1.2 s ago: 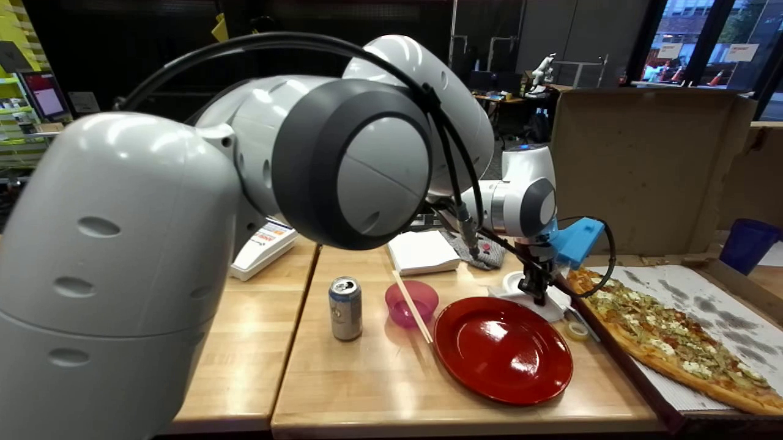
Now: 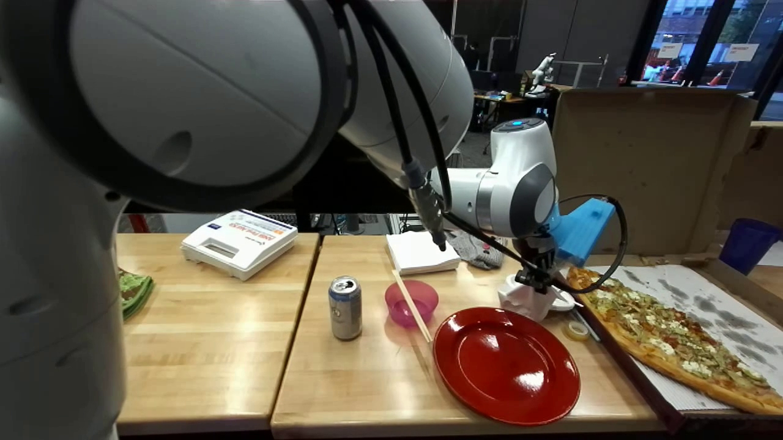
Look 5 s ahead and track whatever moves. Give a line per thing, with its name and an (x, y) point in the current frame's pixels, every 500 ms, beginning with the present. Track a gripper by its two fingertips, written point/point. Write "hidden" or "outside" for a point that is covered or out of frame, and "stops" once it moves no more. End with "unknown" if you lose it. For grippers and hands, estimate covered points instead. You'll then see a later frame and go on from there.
white paper napkin: (526, 299) (516, 290) (512, 285) (507, 300) (502, 319) (495, 338) (491, 352) (490, 363) (489, 370) stops
gripper: (543, 291)/(543, 291) (539, 280)/(538, 280) (536, 277)/(536, 278) (534, 292)/(533, 293) (530, 315)/(529, 316) (519, 326)/(518, 327) (510, 328)/(510, 329) (514, 317)/(509, 331) (518, 296)/(505, 334) (517, 300)/(499, 344) (515, 300)/(491, 337)

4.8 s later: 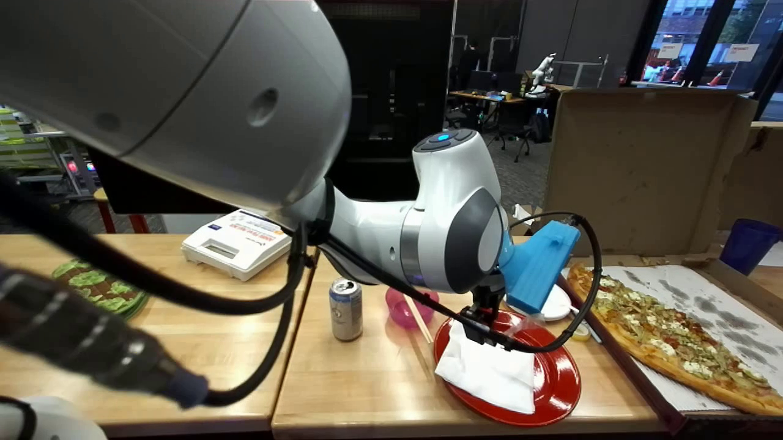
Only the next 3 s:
gripper: (515, 301)/(493, 341) (517, 298)/(491, 333) (508, 302)/(486, 338) (502, 308)/(486, 346) (498, 306)/(487, 345) (490, 308)/(484, 348) (488, 308)/(483, 348)

